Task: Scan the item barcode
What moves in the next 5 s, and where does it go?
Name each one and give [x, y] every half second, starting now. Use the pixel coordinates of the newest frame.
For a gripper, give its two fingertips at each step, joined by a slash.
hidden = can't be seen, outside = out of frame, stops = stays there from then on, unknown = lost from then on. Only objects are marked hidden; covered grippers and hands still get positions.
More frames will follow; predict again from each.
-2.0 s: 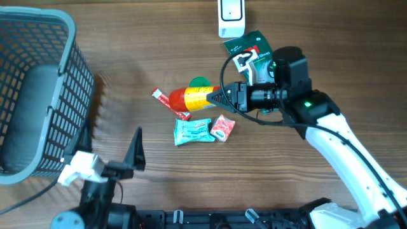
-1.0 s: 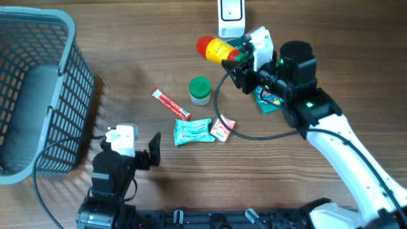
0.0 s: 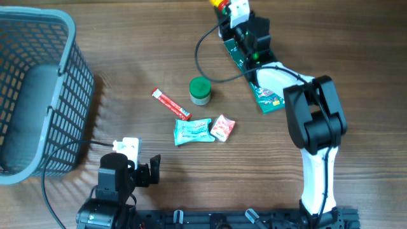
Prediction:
red and yellow sauce bottle with green cap: [219, 1] hidden hidden hidden hidden hidden [400, 104] stops
robot's right gripper: [217, 6]/outside [226, 4]/outside outside outside outside outside [406, 53]/outside [255, 44]/[280, 51] [245, 63]/[273, 54] [238, 82]/[264, 71] [245, 80]/[263, 75]

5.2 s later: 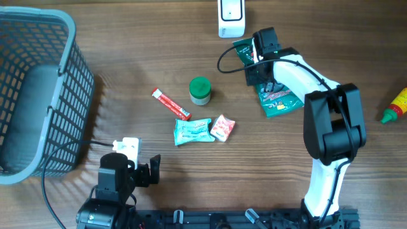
green 3M gloves packet: [268, 77] [256, 98] [236, 111] [230, 109] [232, 108] [234, 109] [242, 106] [266, 91] [252, 64] [221, 32] [226, 10]
robot's right gripper: [251, 81]/[267, 78] [252, 99]/[253, 99] [226, 112]/[227, 112] [222, 105]/[222, 106] [221, 98]/[221, 99] [226, 95]/[226, 96] [229, 93]/[230, 94] [269, 90]/[270, 90] [245, 68]/[246, 67] [214, 31]/[215, 31] outside

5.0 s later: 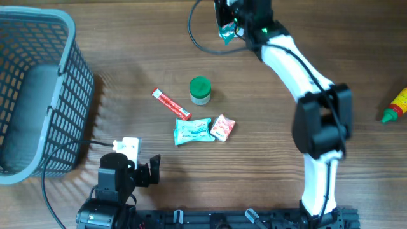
green 3M gloves packet: [226, 10] [228, 8] [274, 16] [385, 41] [388, 56] [389, 62] stops
small white jar with green lid: [200, 90] [200, 90] [200, 90] [200, 90] [200, 90] [200, 90] [202, 91] [204, 93] [208, 96] [215, 100] [221, 100]
robot's right gripper: outside outside [273, 1]/[274, 1] [384, 31]/[389, 33] [370, 16]/[396, 36] [260, 27]/[277, 56] [192, 65]/[220, 83] [192, 80]/[218, 94] [196, 90]/[214, 95] [209, 102]/[234, 88] [211, 81]/[244, 86]

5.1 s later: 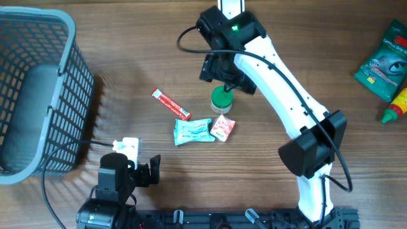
small white jar with green lid: [222, 100] [222, 100] [222, 100] [221, 98] [218, 95] [217, 94] [217, 94] [218, 95] [220, 98] stops
robot's right gripper: [212, 80]/[244, 92] [210, 86]/[229, 110] [213, 91]/[228, 109] [208, 88]/[228, 95] [208, 105]/[232, 93] [209, 76]/[231, 97] [211, 80]/[227, 103] [207, 85]/[224, 95] [208, 102]/[229, 92] [202, 86]/[230, 80] [212, 80]/[233, 101]

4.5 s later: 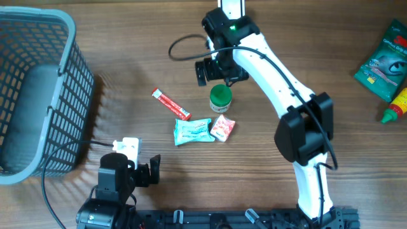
small white jar with green lid: [221, 99] [221, 99] [221, 99] [221, 99] [222, 99] [223, 100] [230, 116] [241, 144] [232, 136] [229, 125] [240, 111]
robot's right gripper: [201, 84]/[231, 81] [212, 80]/[233, 102] [212, 85]/[230, 107] [212, 89]/[229, 109] [215, 95]/[228, 108] [210, 89]/[229, 97] [208, 107]/[225, 114] [225, 140]/[242, 145] [217, 122]/[231, 137] [215, 115]/[229, 126] [227, 99]/[244, 102]

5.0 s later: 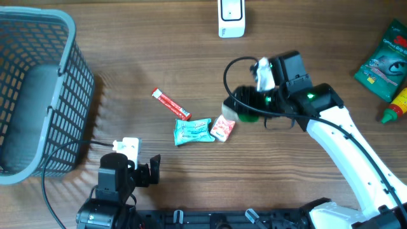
small white jar with green lid: [240, 111] [244, 70] [239, 67] [233, 64] [228, 61] hidden hidden [234, 100] [232, 103] [228, 108] [226, 97]
robot's right gripper: [227, 99]/[244, 102] [231, 60]/[250, 63] [227, 25]/[247, 25] [218, 40]/[245, 41] [214, 57]/[238, 62] [221, 61]/[243, 65] [227, 66]/[245, 67] [222, 84]/[239, 90] [225, 102]/[241, 113] [221, 106]/[235, 115] [221, 117]/[234, 124]

